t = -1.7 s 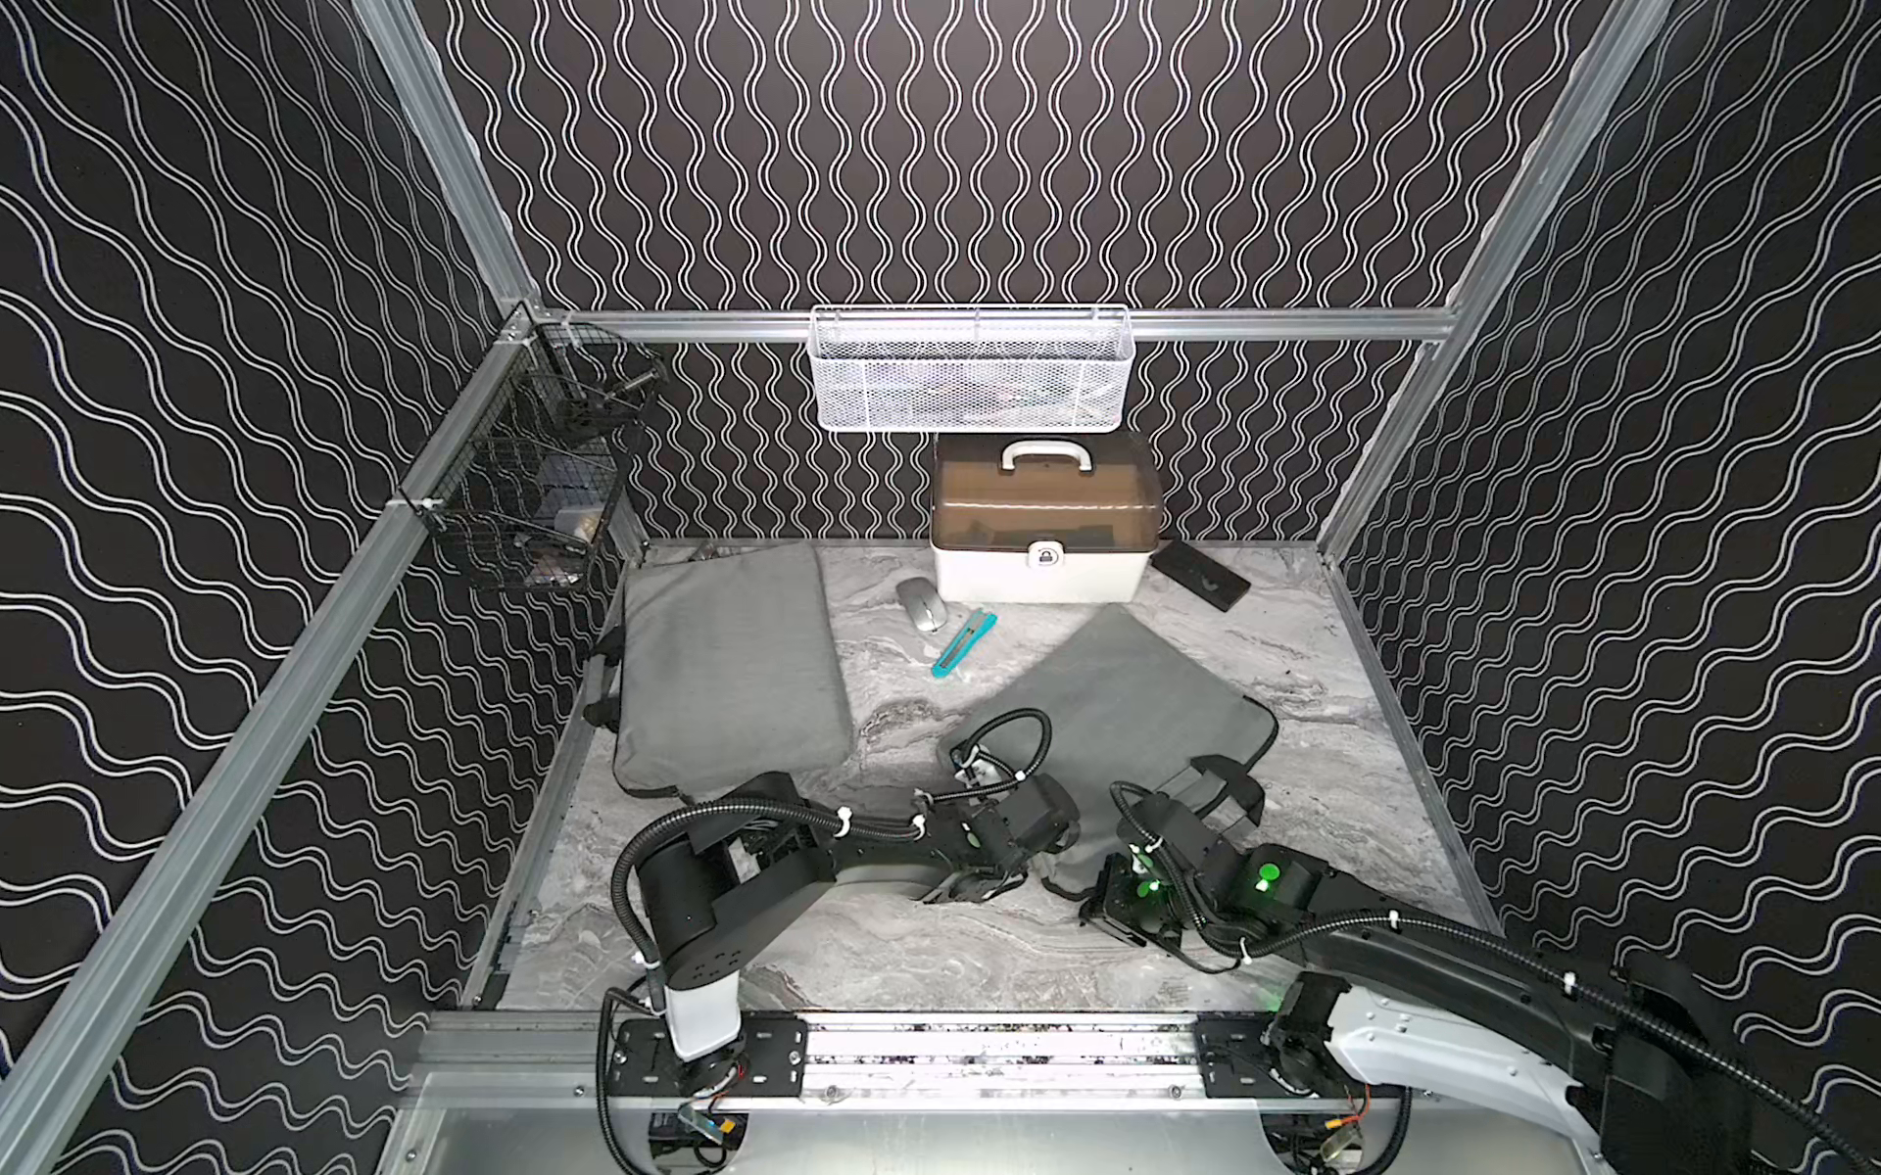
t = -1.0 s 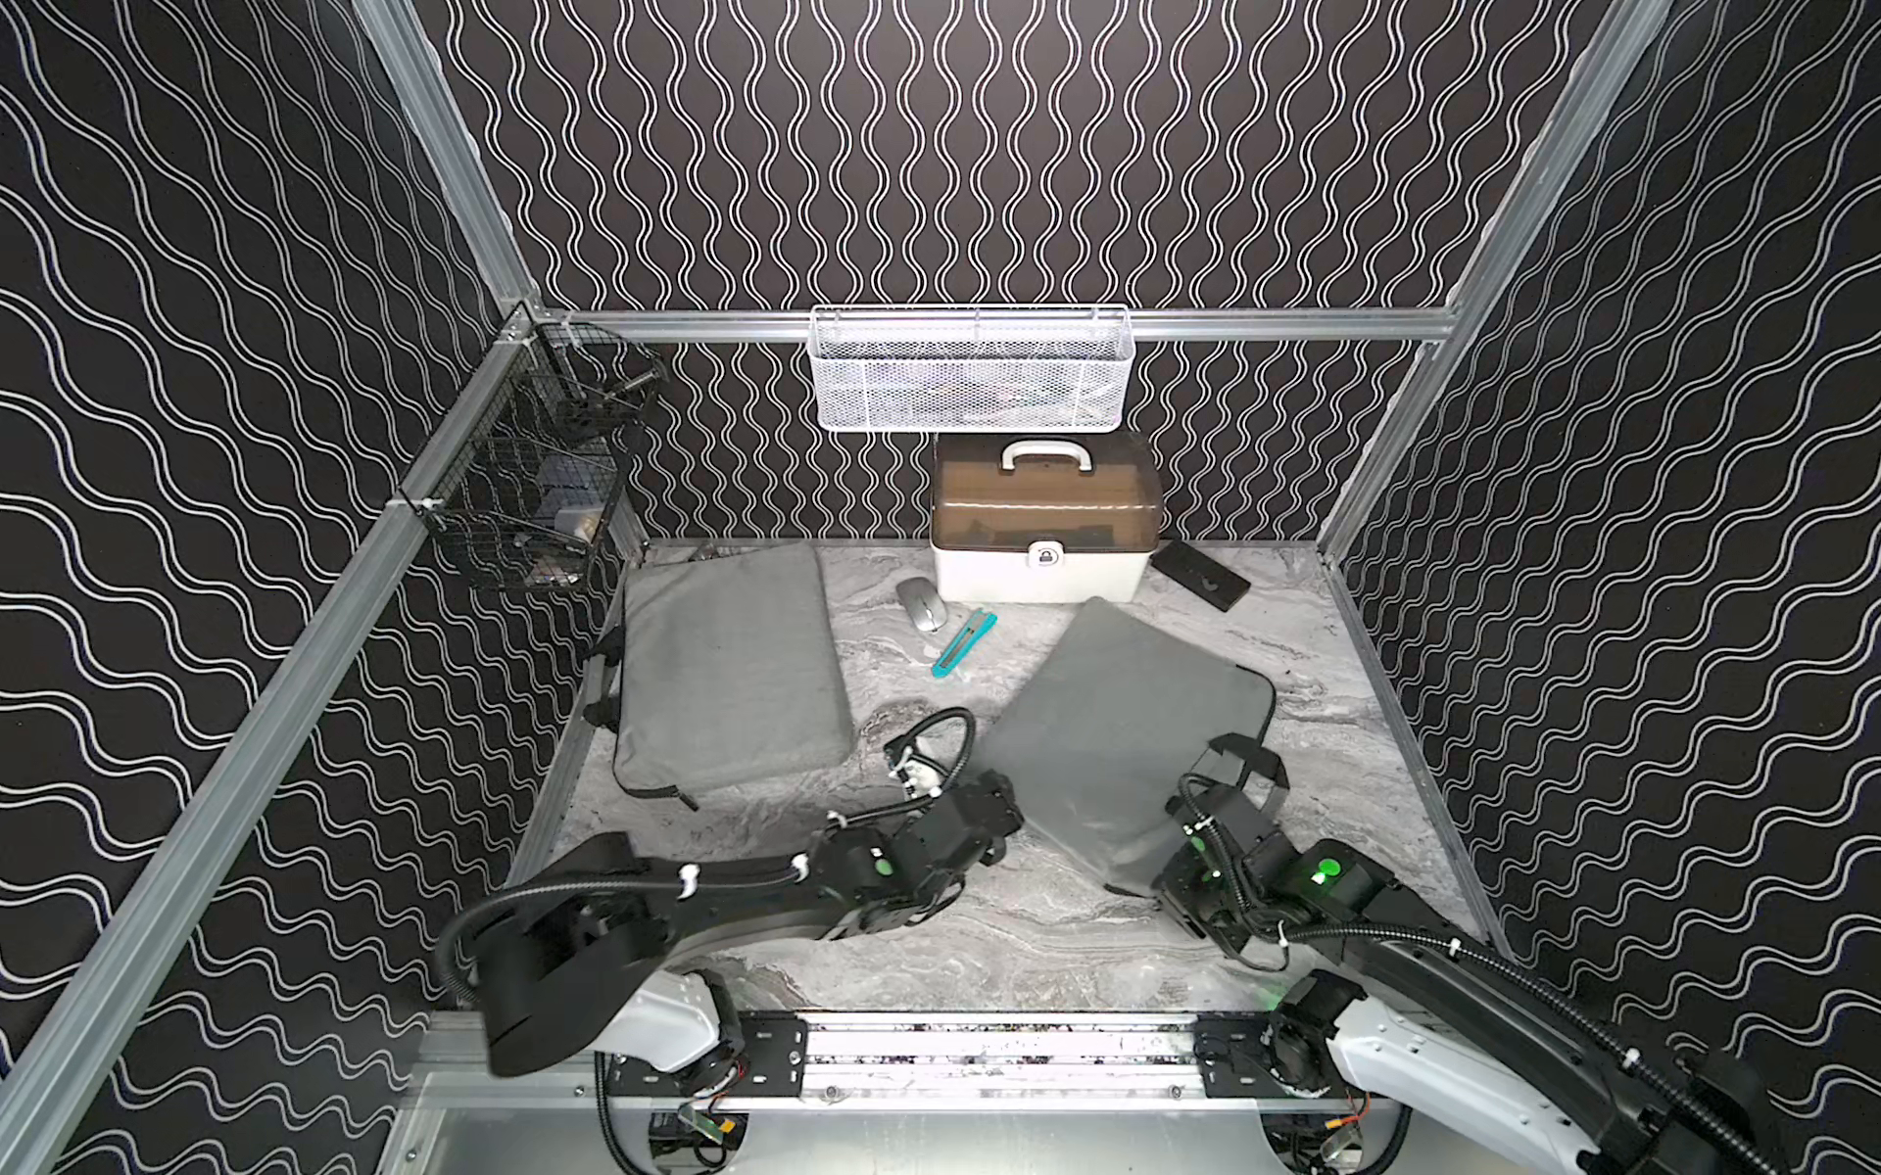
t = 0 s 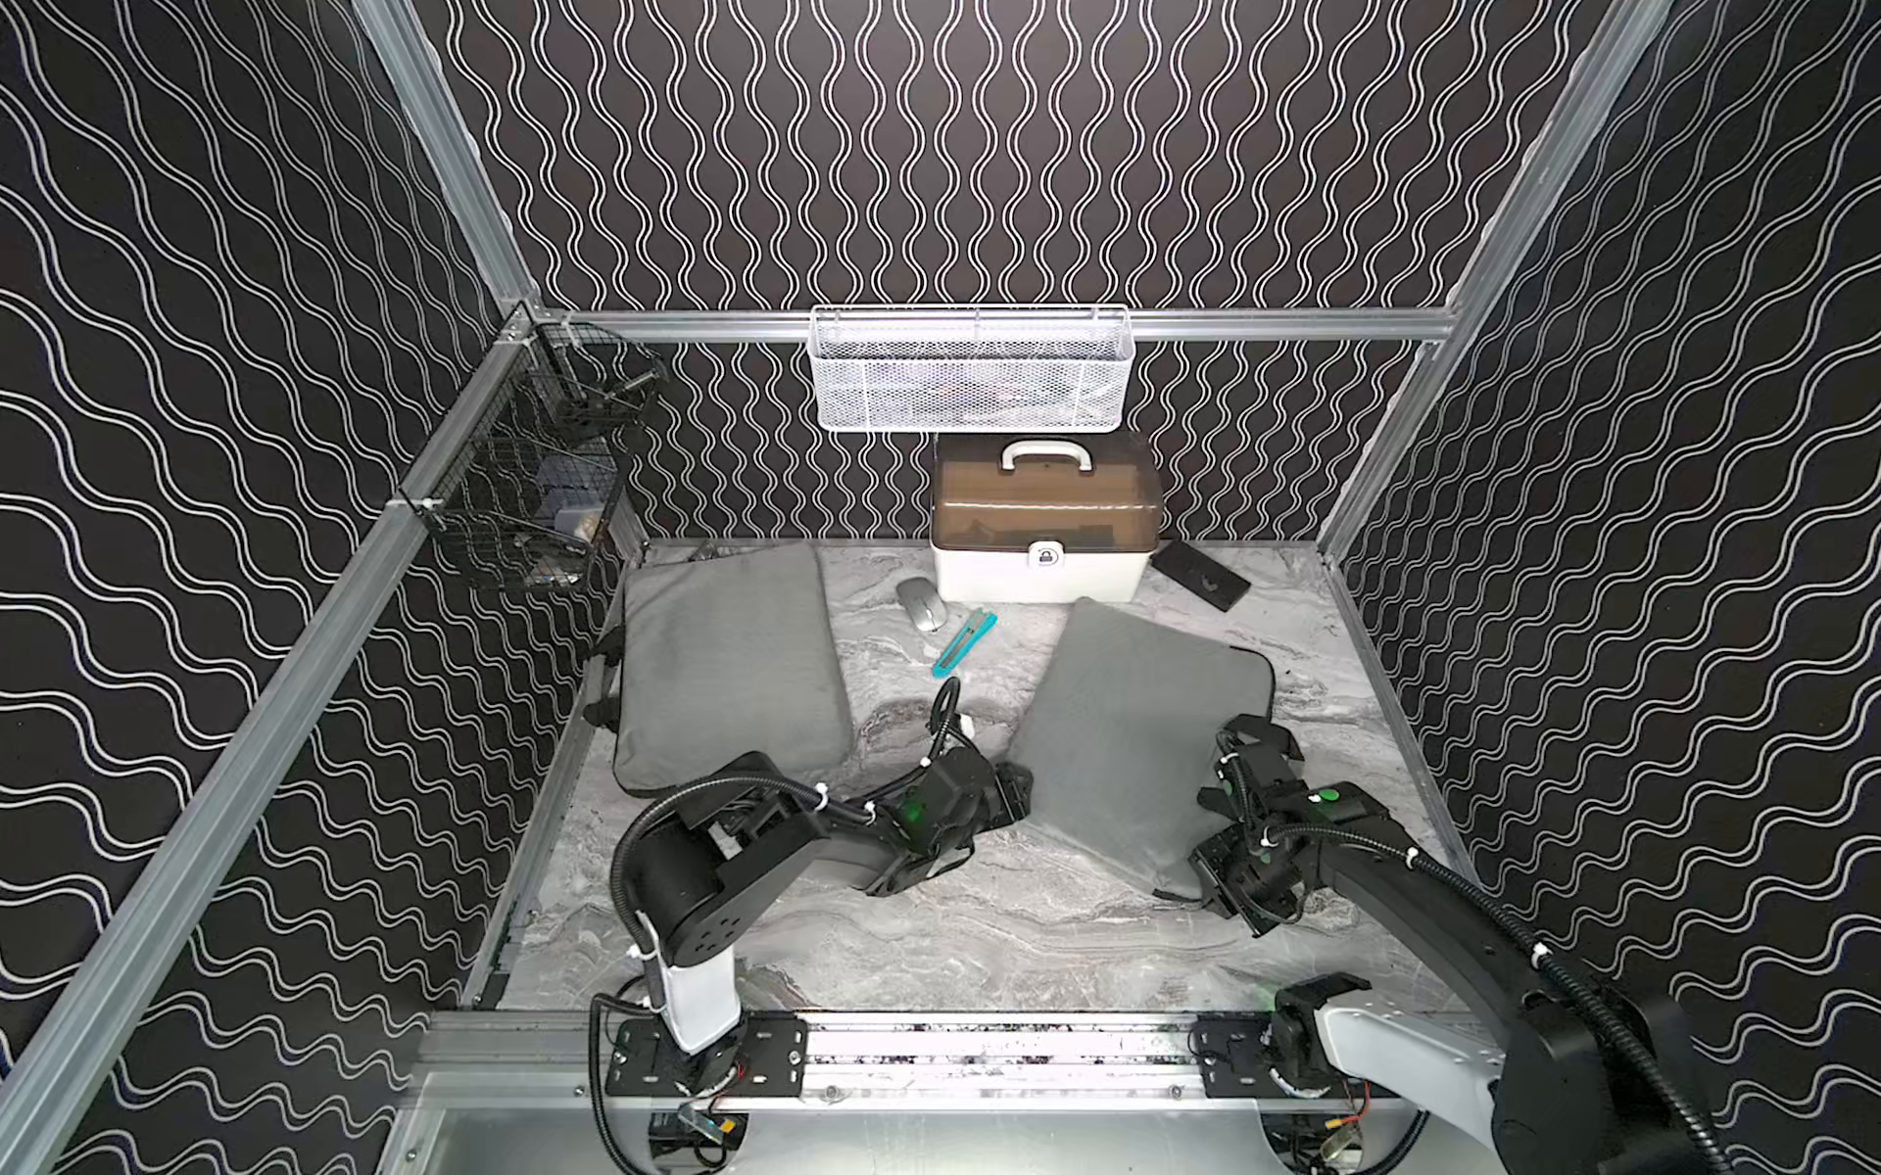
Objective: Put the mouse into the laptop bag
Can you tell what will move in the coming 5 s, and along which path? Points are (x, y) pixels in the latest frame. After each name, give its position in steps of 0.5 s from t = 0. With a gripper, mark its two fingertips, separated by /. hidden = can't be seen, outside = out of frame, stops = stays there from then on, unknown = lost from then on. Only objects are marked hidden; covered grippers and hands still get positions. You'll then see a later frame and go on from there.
grey laptop bag: (1134, 740) (1116, 744) (1096, 744) (1086, 743) (1079, 743) (1050, 739) (1044, 737) (1073, 735) stops
robot's left gripper: (993, 788)/(1031, 777) (1013, 787)/(1018, 786) (983, 808)/(988, 806) (975, 794)/(980, 792) (967, 796)/(972, 794) (954, 794)/(959, 791) (918, 840)/(971, 811) (981, 821)/(989, 818) (994, 816)/(999, 814) (955, 830)/(989, 811) (990, 863)/(1041, 833)
robot's right gripper: (1206, 903)/(1207, 905) (1179, 907)/(1180, 909) (1170, 888)/(1171, 890) (1181, 919)/(1182, 921) (1150, 910)/(1152, 911) (1138, 908)/(1140, 910) (1156, 894)/(1157, 896) (1180, 877)/(1181, 879) (1154, 894)/(1156, 896) (1164, 889)/(1165, 891) (1169, 877)/(1170, 879)

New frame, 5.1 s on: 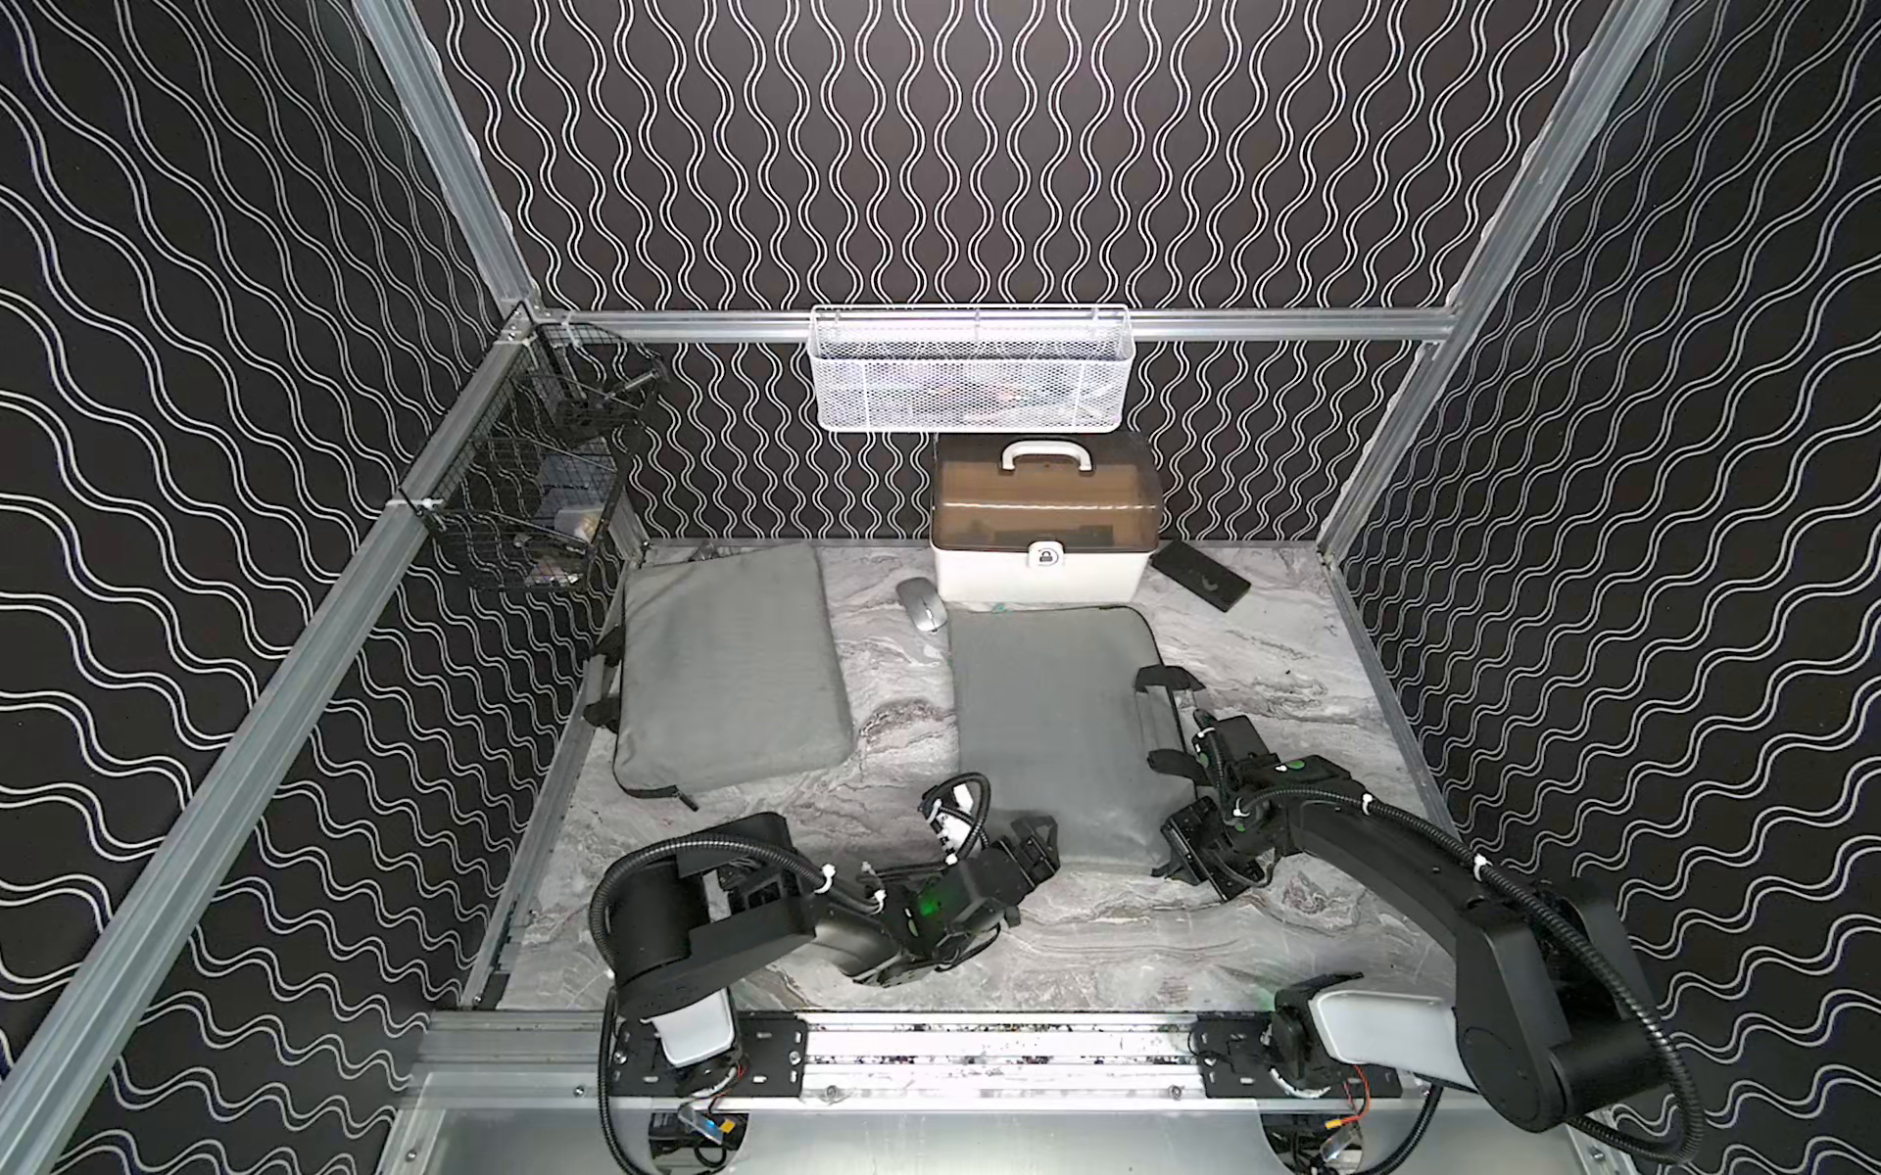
silver computer mouse: (920, 602) (920, 602) (920, 602) (920, 602) (920, 602) hidden hidden hidden hidden (882, 787) (879, 781)
robot's left gripper: (1004, 855)/(1054, 826) (1033, 833)/(1039, 830) (1022, 828)/(1032, 824) (903, 768)/(967, 738) (878, 687)/(939, 658) (902, 625)/(956, 603) (893, 623)/(938, 608) (897, 617)/(931, 608) (868, 704)/(902, 696) (852, 774)/(923, 756) (669, 833)/(742, 778)
robot's right gripper: (1171, 873)/(1172, 874) (1160, 893)/(1162, 895) (1139, 888)/(1140, 890) (1112, 826)/(1164, 872) (1100, 758)/(1163, 798) (1135, 748)/(1197, 789) (1139, 737)/(1200, 779) (1140, 743)/(1200, 785) (1129, 743)/(1188, 784) (1047, 752)/(1114, 781) (889, 759)/(960, 759)

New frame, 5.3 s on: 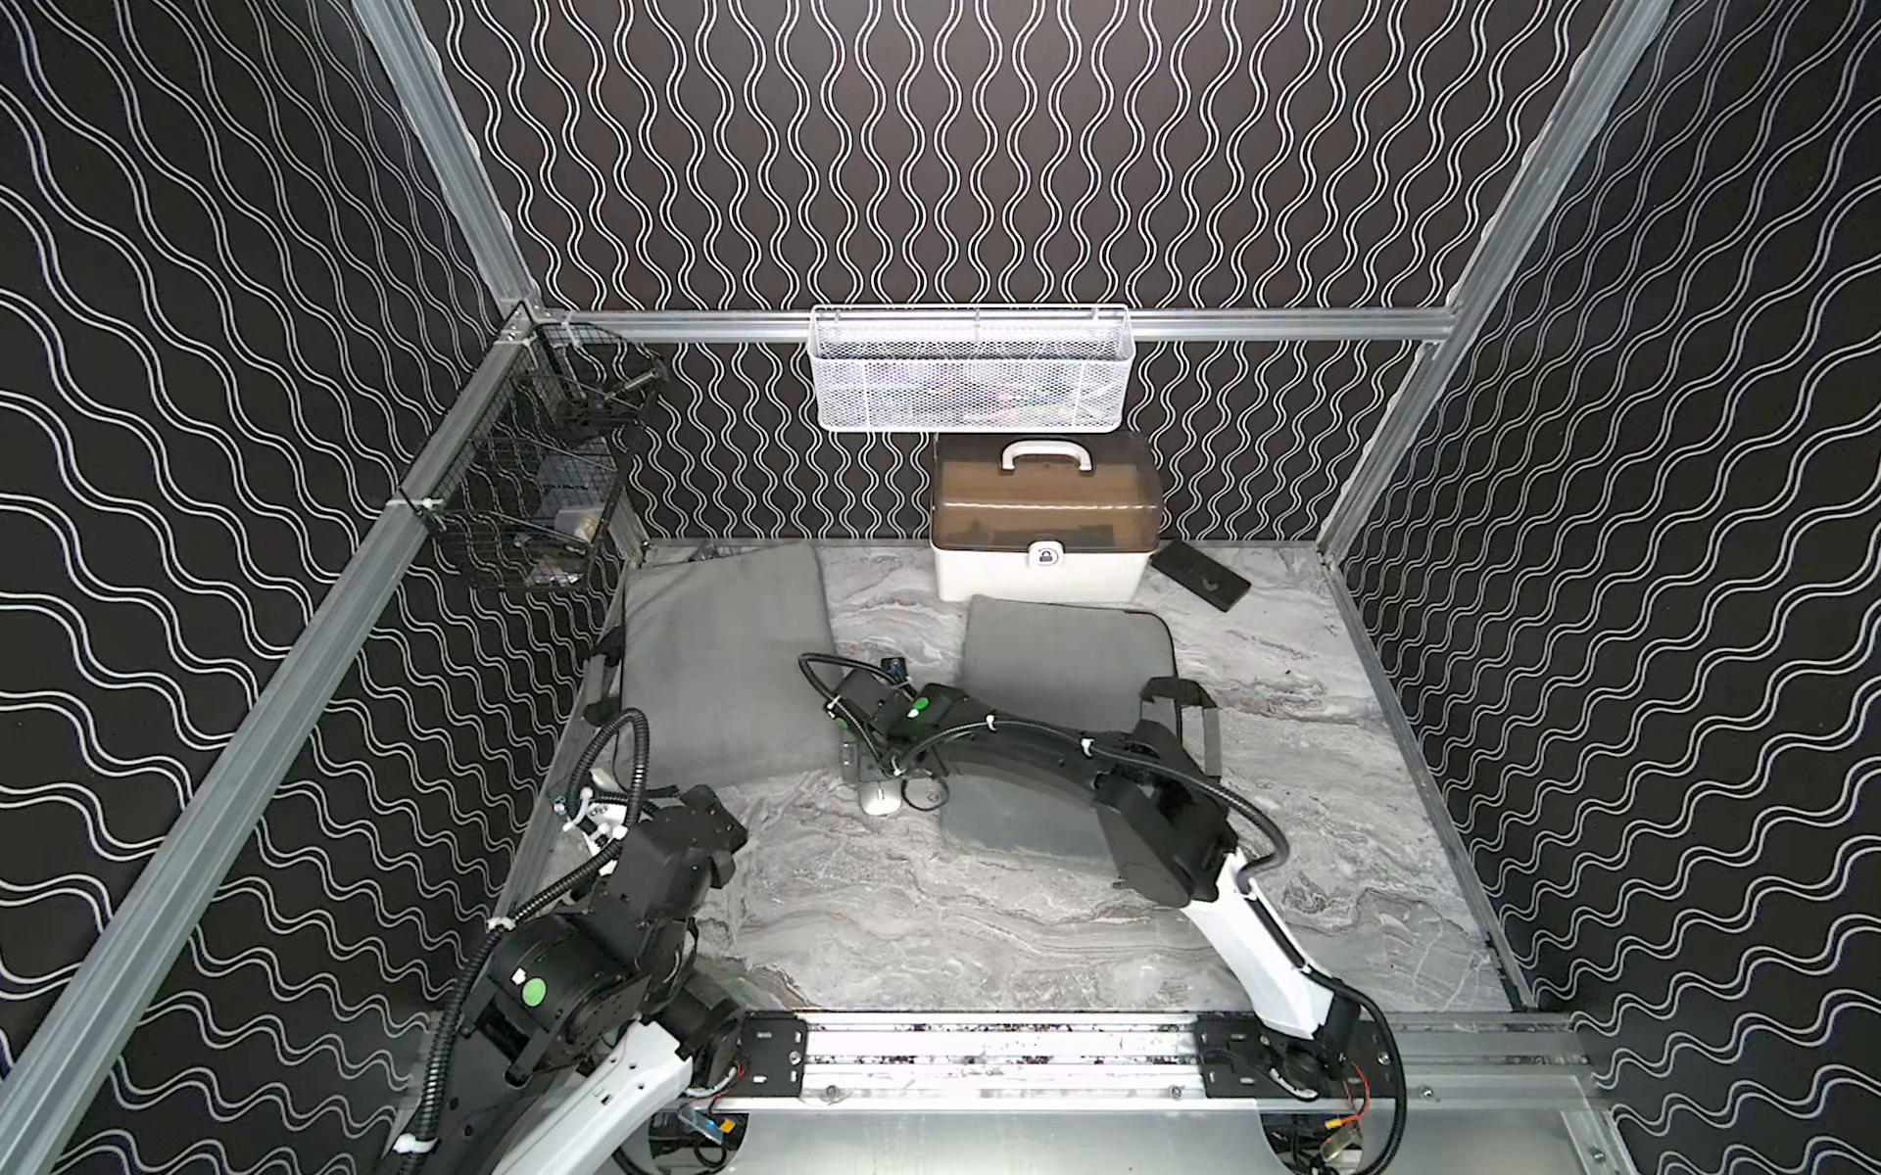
silver computer mouse: (879, 784) (899, 799) (898, 801) (902, 801) (920, 784) (1129, 744) (1282, 758) (1287, 773) (1255, 766) (1205, 749) hidden
robot's left gripper: (639, 851)/(713, 792) (634, 856)/(708, 796) (643, 857)/(717, 798) (659, 848)/(734, 794) (687, 828)/(762, 782) (846, 769)/(915, 750) (1131, 742)/(1197, 757) (1130, 738)/(1162, 749) (1130, 739)/(1134, 740) (1138, 711)/(1142, 712) (1135, 713)/(1139, 714)
robot's right gripper: (861, 759)/(929, 752) (853, 773)/(914, 758) (863, 797)/(923, 785) (859, 781)/(907, 774) (879, 759)/(922, 752) (1136, 666)/(1183, 683) (1314, 726)/(1350, 765) (1292, 729)/(1325, 767) (1258, 727)/(1287, 763) (1174, 701)/(1198, 730) (1146, 668)/(1186, 712)

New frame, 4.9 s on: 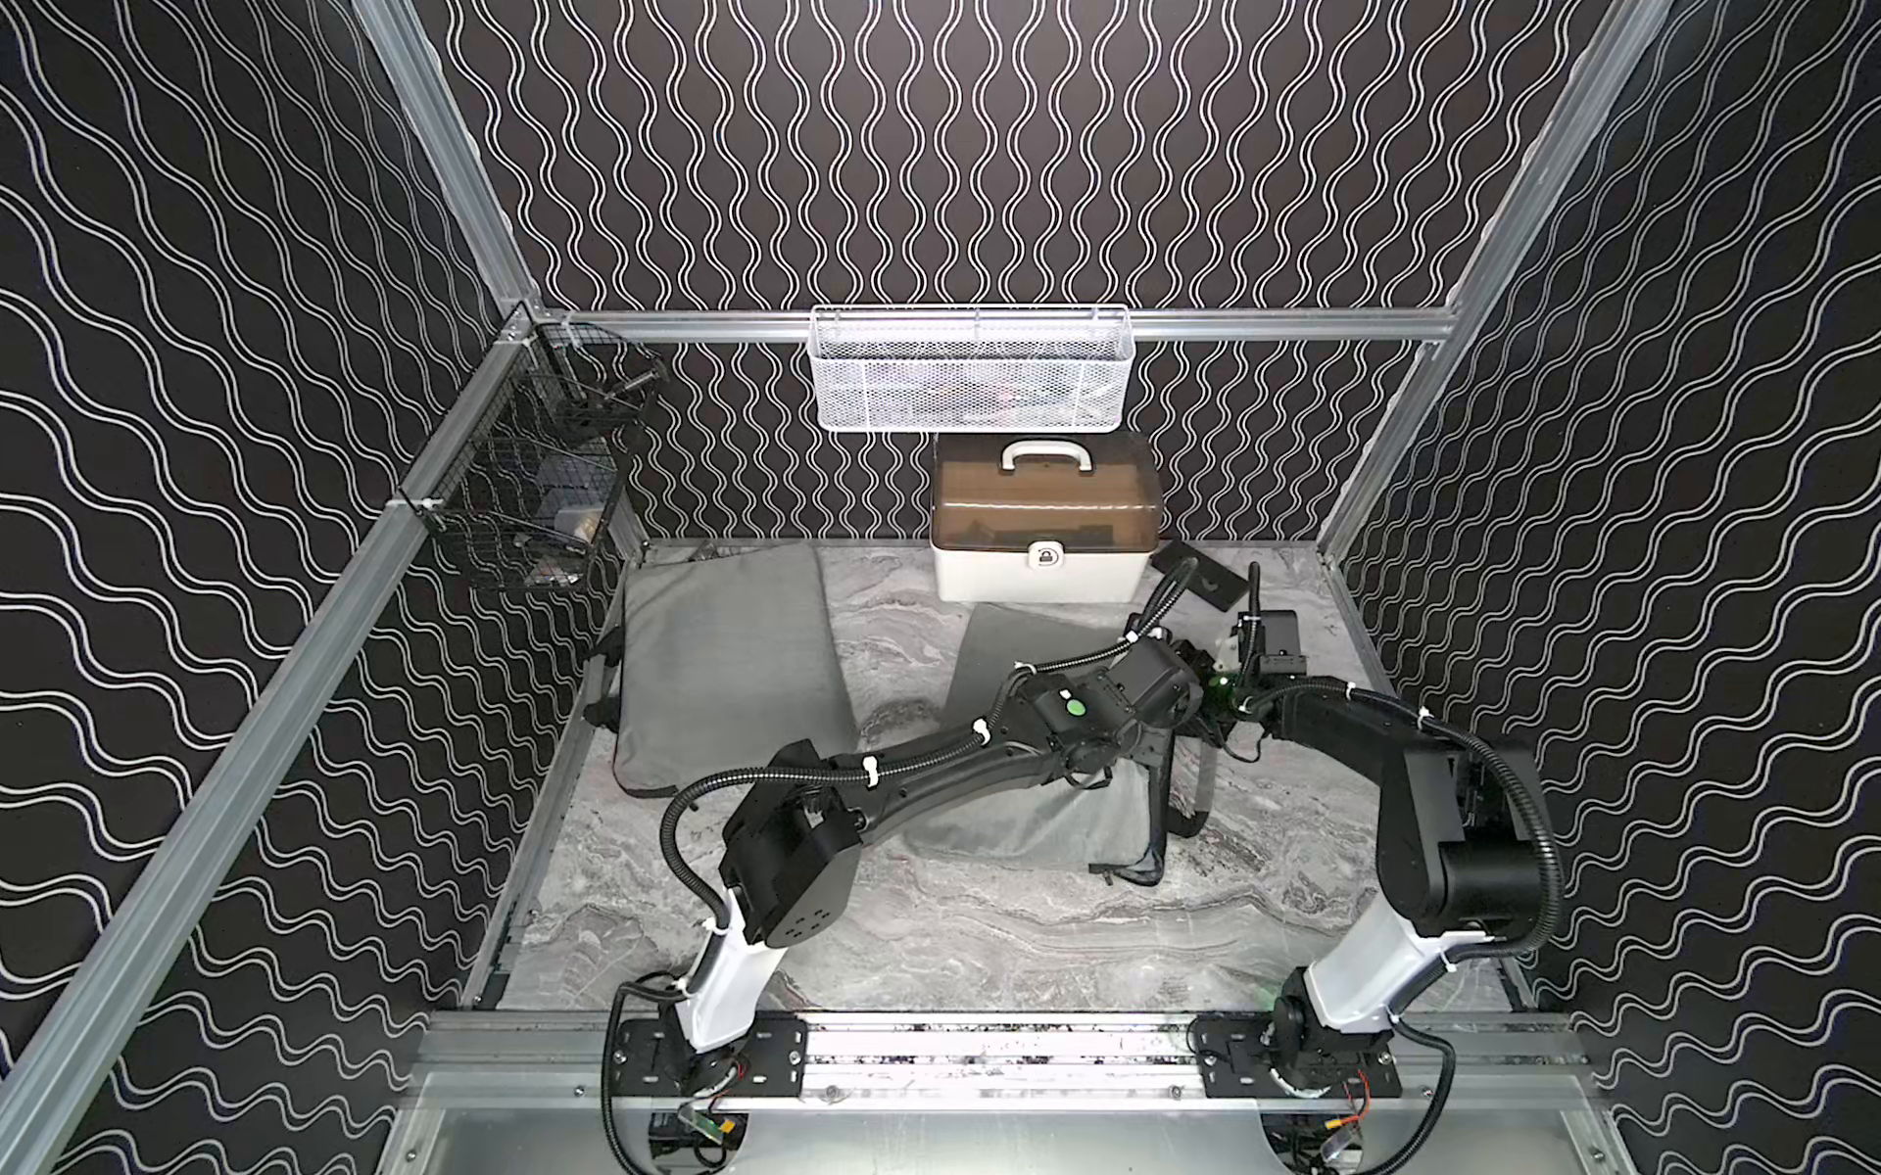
grey laptop bag: (1052, 734) (1047, 738) (1043, 743) (1020, 733) (1006, 729) (1022, 716) (1026, 711) (1022, 709) (1013, 704) (1012, 703) (1059, 721)
robot's left gripper: (1138, 714)/(1142, 715) (1023, 787)/(1093, 798) (977, 854)/(1050, 848) (930, 853)/(998, 828) (933, 856)/(996, 823) (991, 822)/(995, 821) (990, 825)/(993, 823) (984, 827)/(987, 826) (965, 821)/(968, 818) (917, 797)/(921, 795) (863, 786)/(909, 754)
robot's right gripper: (1141, 668)/(1179, 711) (1176, 723)/(1213, 764) (1111, 776)/(1155, 809) (1081, 784)/(1102, 801) (1081, 772)/(1133, 812) (1064, 869)/(1115, 885) (1064, 878)/(1100, 885) (1066, 864)/(1077, 865) (1072, 876)/(1075, 876) (1046, 893)/(1049, 893) (1004, 858)/(1006, 858)

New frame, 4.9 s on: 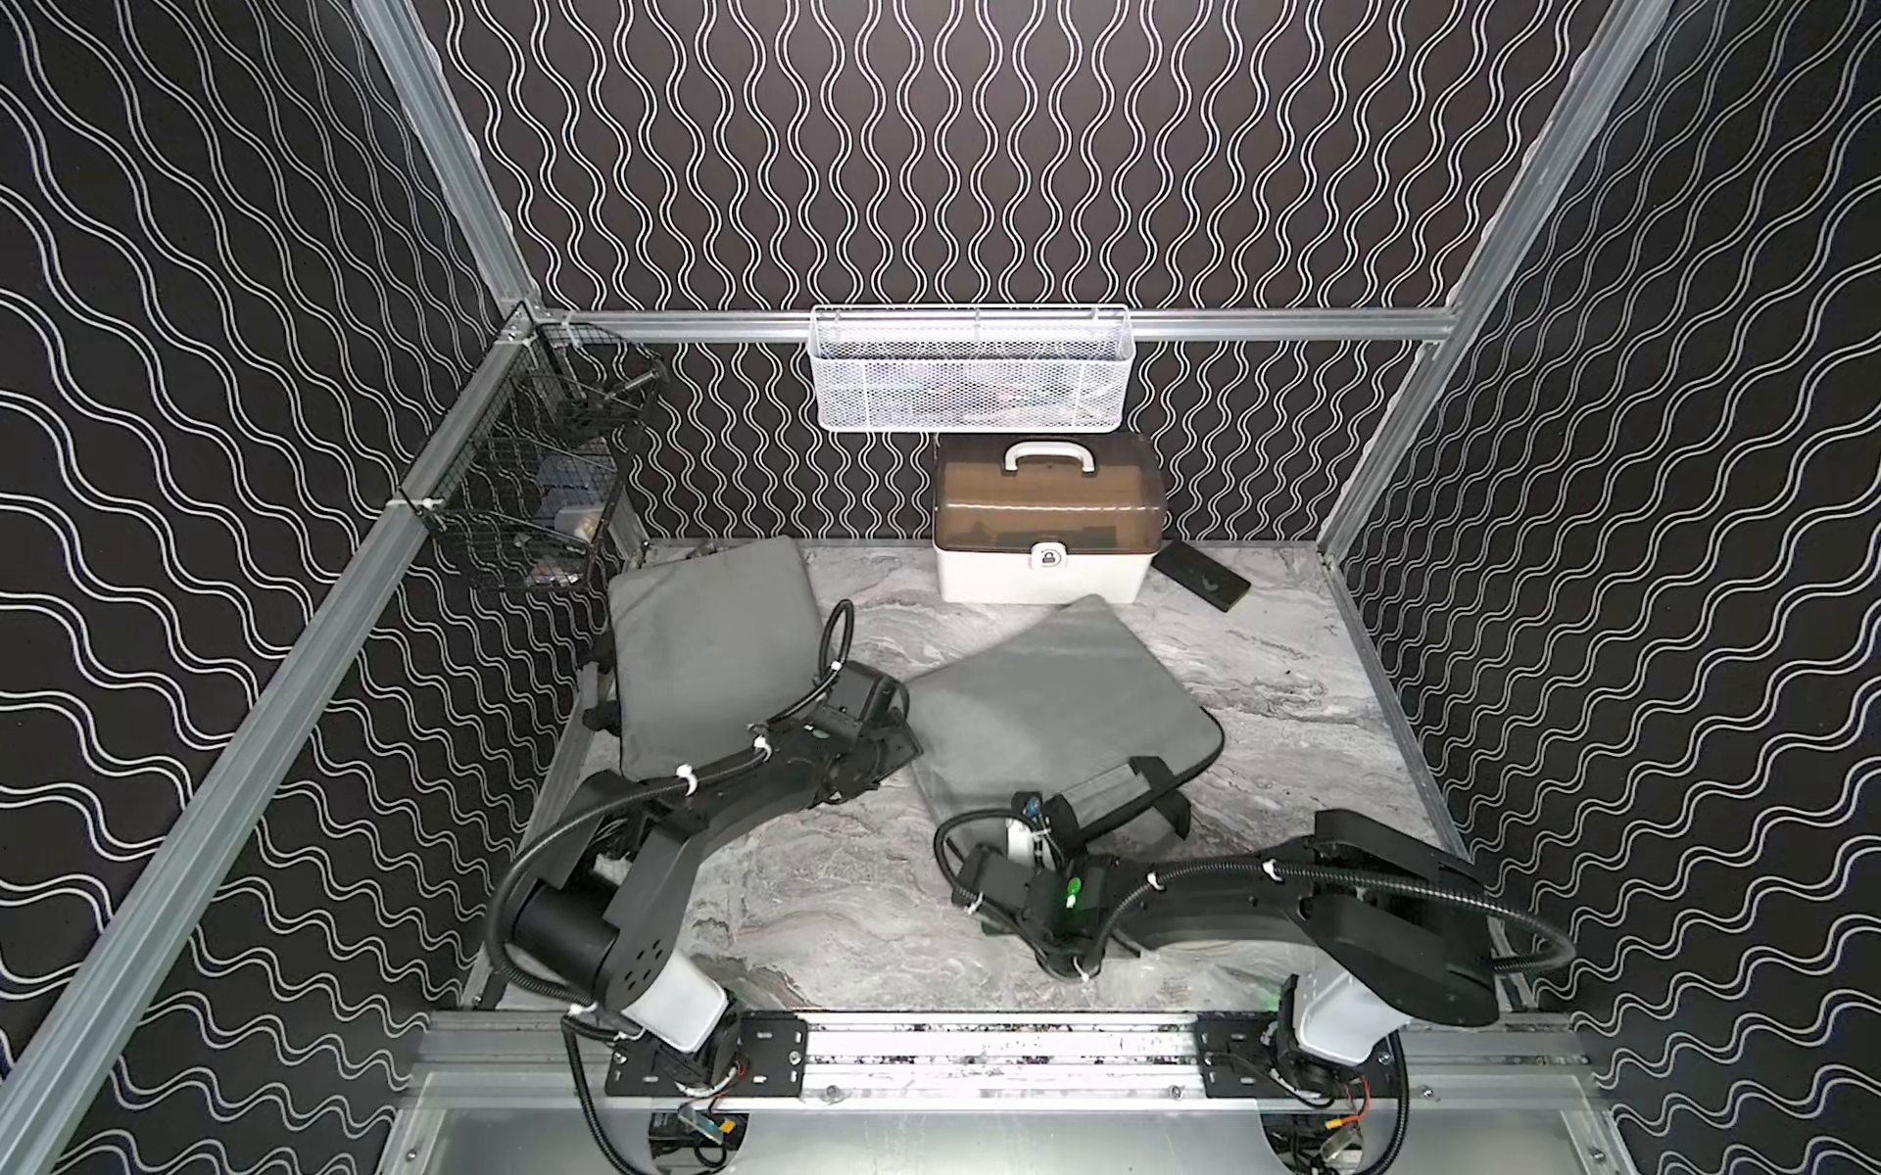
grey laptop bag: (1052, 726) (1079, 708) (1067, 714) (1044, 706) (1028, 708) (1022, 723) (1027, 732) (1052, 737) (1024, 723) (1015, 725) (1007, 723)
teal utility knife: hidden hidden hidden hidden (1171, 733) (1169, 775) (1161, 790) hidden (1167, 820) hidden (1165, 801)
robot's left gripper: (877, 766)/(915, 741) (896, 817)/(942, 780) (960, 816)/(961, 815) (892, 751)/(894, 748) (881, 695)/(902, 673) (840, 801)/(893, 756) (948, 842)/(996, 810) (975, 784)/(979, 781) (921, 780)/(958, 752) (970, 834)/(992, 822) (969, 802)/(974, 799)
robot's right gripper: (1006, 883)/(1008, 883) (986, 862)/(989, 862) (983, 864)/(986, 864) (1126, 843)/(1129, 844) (1128, 863)/(1130, 864) (1025, 871)/(1027, 872) (1010, 891)/(1012, 891) (1027, 889)/(1029, 889) (1036, 891)/(1038, 891) (1005, 891)/(1007, 891) (1028, 859)/(1030, 859)

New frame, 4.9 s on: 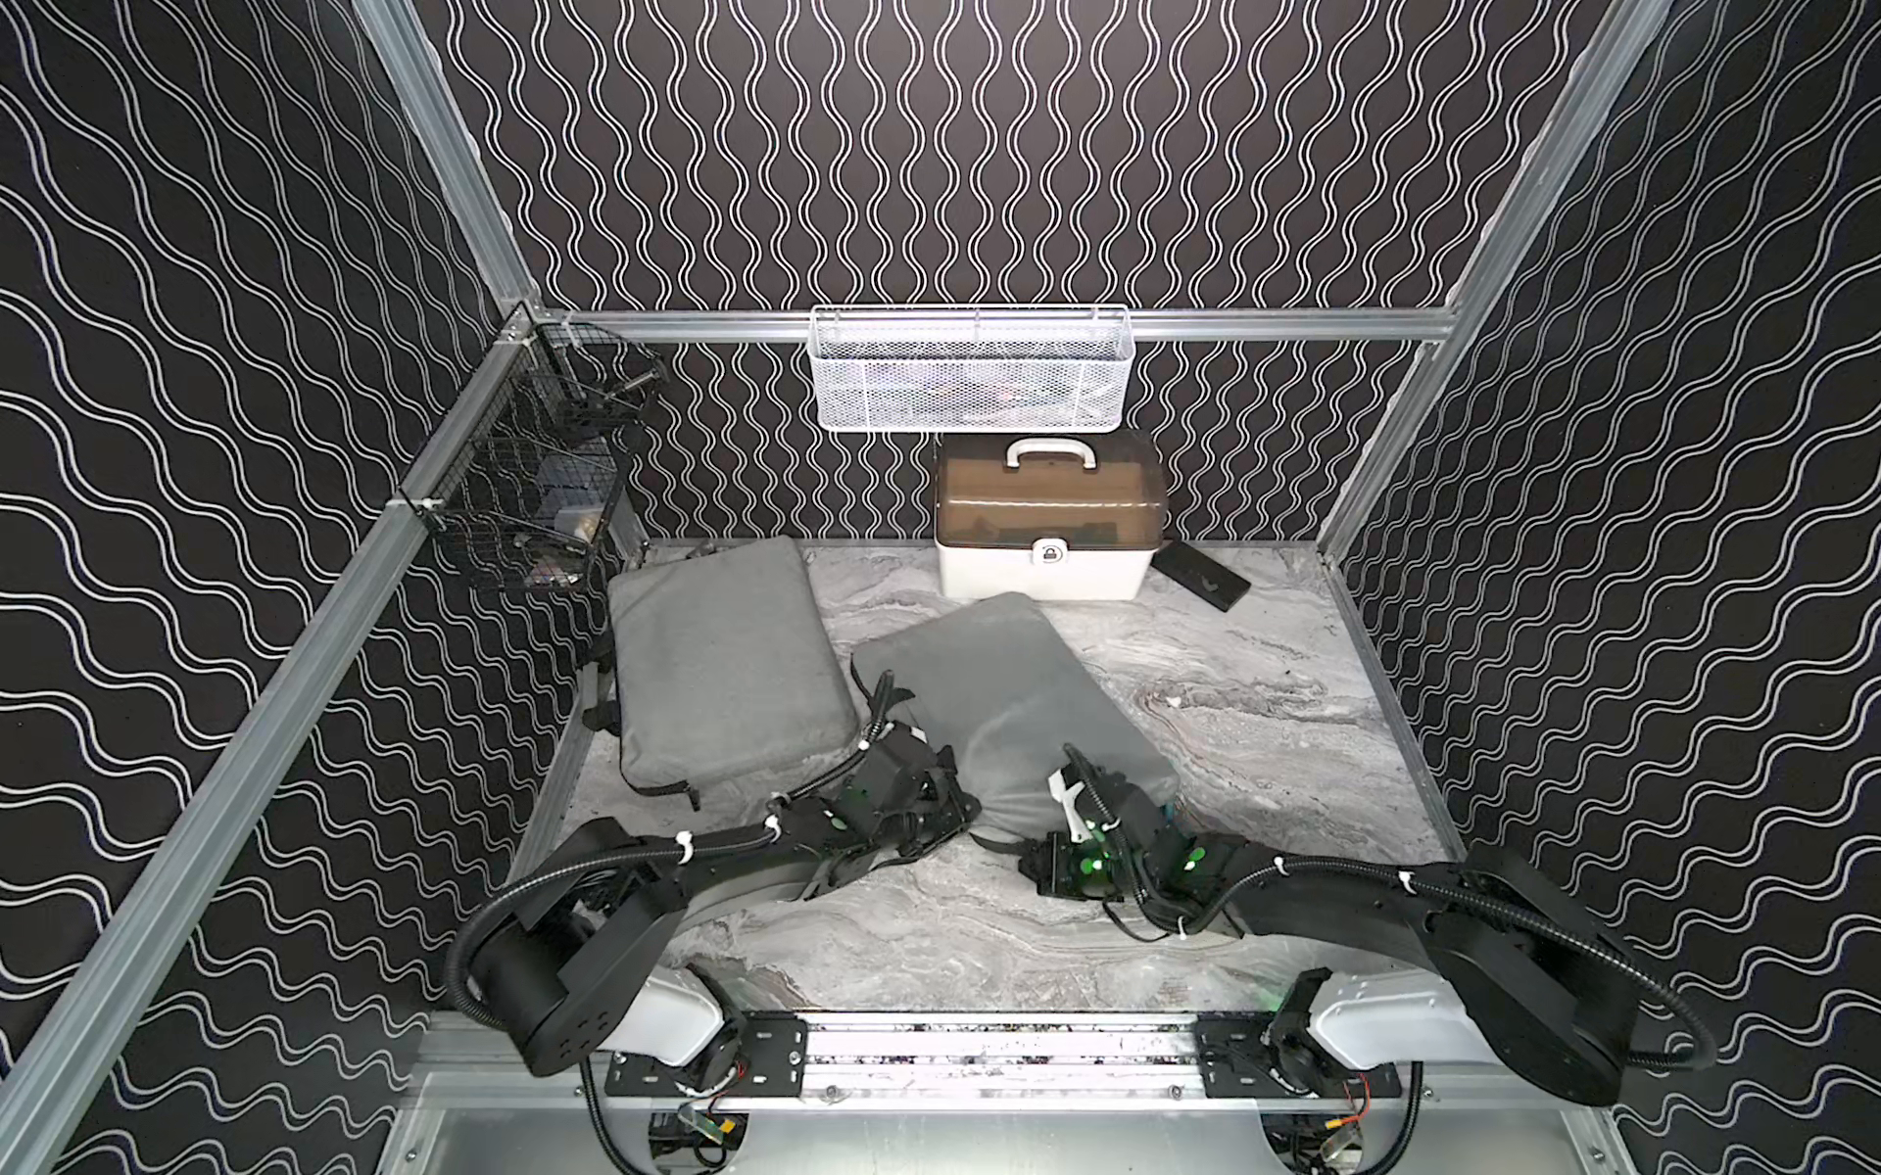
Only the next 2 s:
grey laptop bag: (1008, 723) (1002, 723) (993, 727) (969, 726) (963, 730)
robot's left gripper: (971, 806)/(976, 804) (938, 824)/(985, 797) (958, 865)/(975, 856) (947, 842)/(951, 840) (741, 724)/(821, 693)
robot's right gripper: (1029, 866)/(1031, 866) (1017, 875)/(1019, 876) (965, 888)/(968, 888) (976, 876)/(978, 876) (1121, 730)/(1197, 757)

